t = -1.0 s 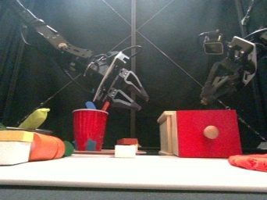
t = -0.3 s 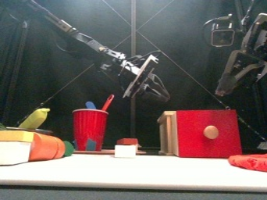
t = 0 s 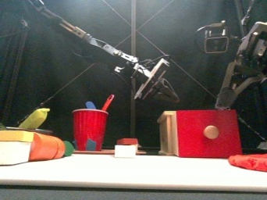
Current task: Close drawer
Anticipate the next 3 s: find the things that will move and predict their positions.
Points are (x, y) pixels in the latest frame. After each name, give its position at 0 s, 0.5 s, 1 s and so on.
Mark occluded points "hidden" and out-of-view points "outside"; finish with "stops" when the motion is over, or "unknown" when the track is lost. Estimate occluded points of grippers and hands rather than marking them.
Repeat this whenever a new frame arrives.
red drawer with wooden knob: (206, 134) (206, 134) (206, 134) (202, 134) (197, 134) (194, 135) (193, 135)
robot's left gripper: (168, 93) (170, 107) (170, 114) (169, 115) (169, 115) (168, 115) (165, 101)
robot's right gripper: (230, 90) (221, 106) (213, 109) (204, 113) (193, 115) (190, 117) (183, 102)

